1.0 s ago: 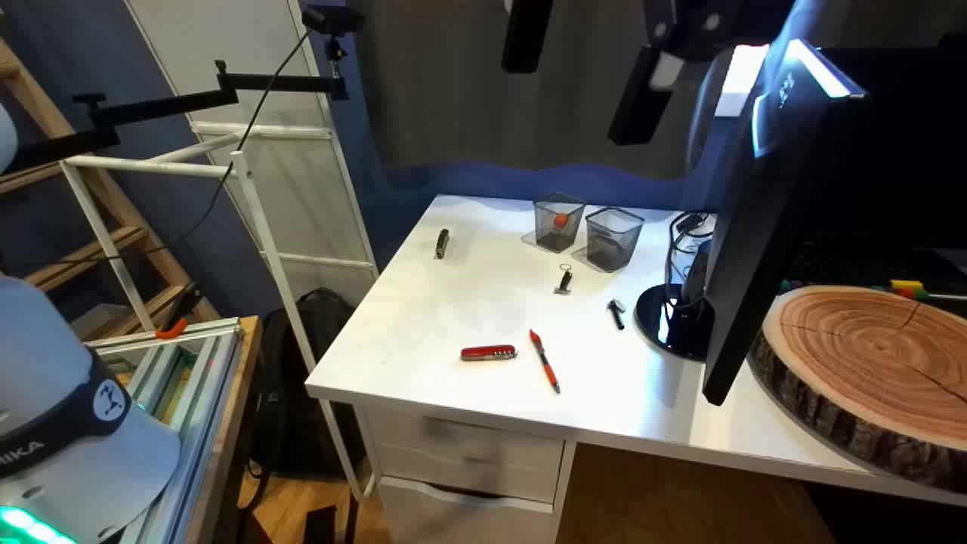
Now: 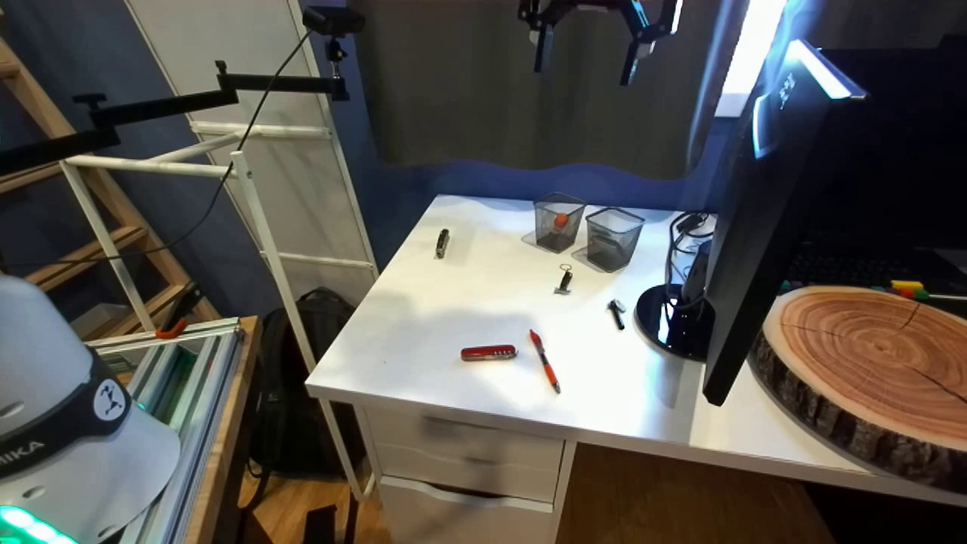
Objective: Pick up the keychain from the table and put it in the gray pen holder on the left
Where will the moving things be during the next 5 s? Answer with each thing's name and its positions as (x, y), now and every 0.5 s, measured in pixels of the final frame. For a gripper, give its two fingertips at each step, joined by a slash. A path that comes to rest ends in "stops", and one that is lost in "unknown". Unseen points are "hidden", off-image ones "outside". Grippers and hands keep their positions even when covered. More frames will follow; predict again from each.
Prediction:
small dark keychain with metal ring: (564, 280) (564, 280) (564, 280) (564, 280) (564, 280) (564, 280) (564, 280) (564, 280) (564, 280) (579, 251) (574, 230)
gripper: (621, 86)/(543, 73) (609, 180)/(548, 167) (614, 181)/(554, 169) (565, 256)/(518, 244) (578, 290)/(532, 282) (581, 285)/(535, 279) (592, 284)/(547, 278) (583, 294)/(552, 288) (569, 287)/(561, 285) (583, 259)/(576, 258) (574, 202)/(566, 203)

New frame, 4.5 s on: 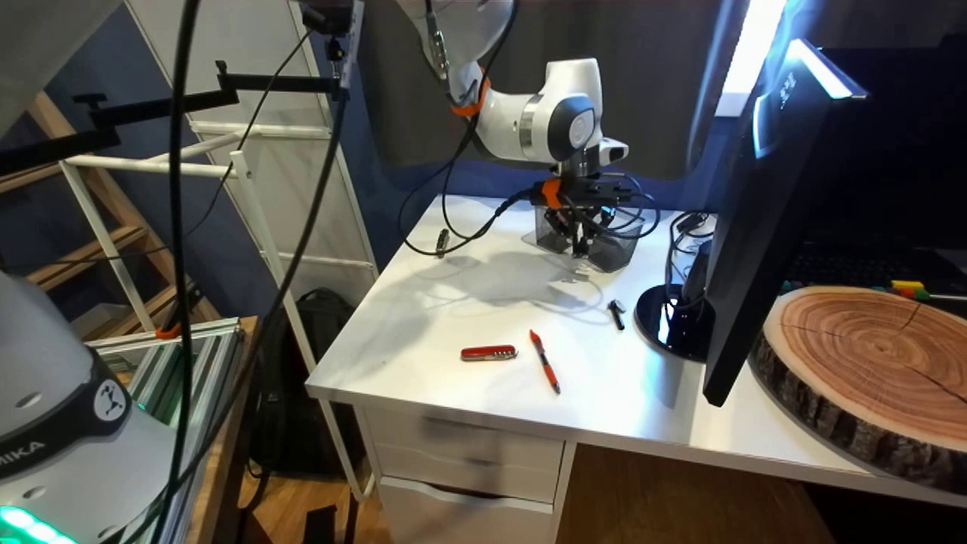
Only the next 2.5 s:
small dark keychain with metal ring: (580, 249) (574, 228) (567, 207) (560, 188) (556, 201) (556, 237)
gripper: (585, 253)/(577, 253) (573, 202)/(564, 203) (558, 209)/(550, 210) (564, 190)/(556, 192) stops

